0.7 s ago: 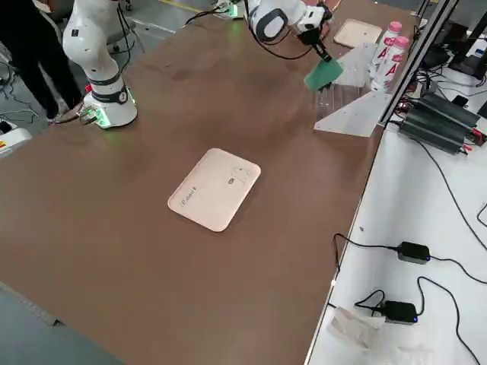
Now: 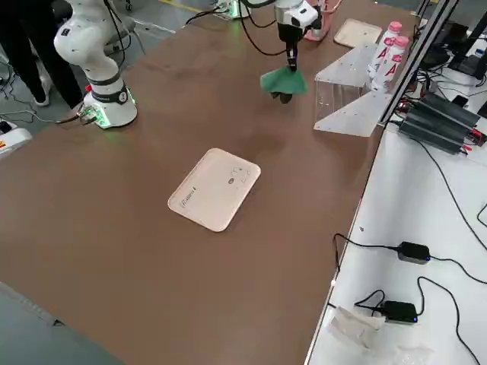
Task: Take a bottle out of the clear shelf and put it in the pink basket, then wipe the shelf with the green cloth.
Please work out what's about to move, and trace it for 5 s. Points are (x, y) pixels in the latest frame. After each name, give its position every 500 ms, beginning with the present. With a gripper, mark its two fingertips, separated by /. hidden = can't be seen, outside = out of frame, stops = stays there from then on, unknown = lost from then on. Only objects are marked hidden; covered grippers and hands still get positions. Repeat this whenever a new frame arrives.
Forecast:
green cloth: (283, 83) (256, 117) (230, 149) (209, 170) (209, 183) (209, 197) (206, 200) stops
robot's right gripper: (293, 71)/(293, 70) (267, 105)/(267, 104) (236, 134)/(236, 134) (216, 155)/(216, 154) (212, 165)/(212, 164) (205, 192)/(205, 191) (199, 203)/(199, 202) (198, 209)/(197, 207) (199, 219)/(196, 198) (200, 221)/(199, 195) (231, 196)/(234, 170)

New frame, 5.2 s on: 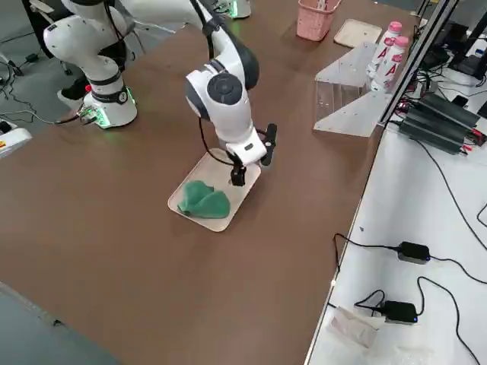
robot's right gripper: (242, 182)/(247, 157) (256, 119)/(267, 97) (250, 51)/(264, 33) (240, 41)/(257, 25) (240, 50)/(256, 34) stops

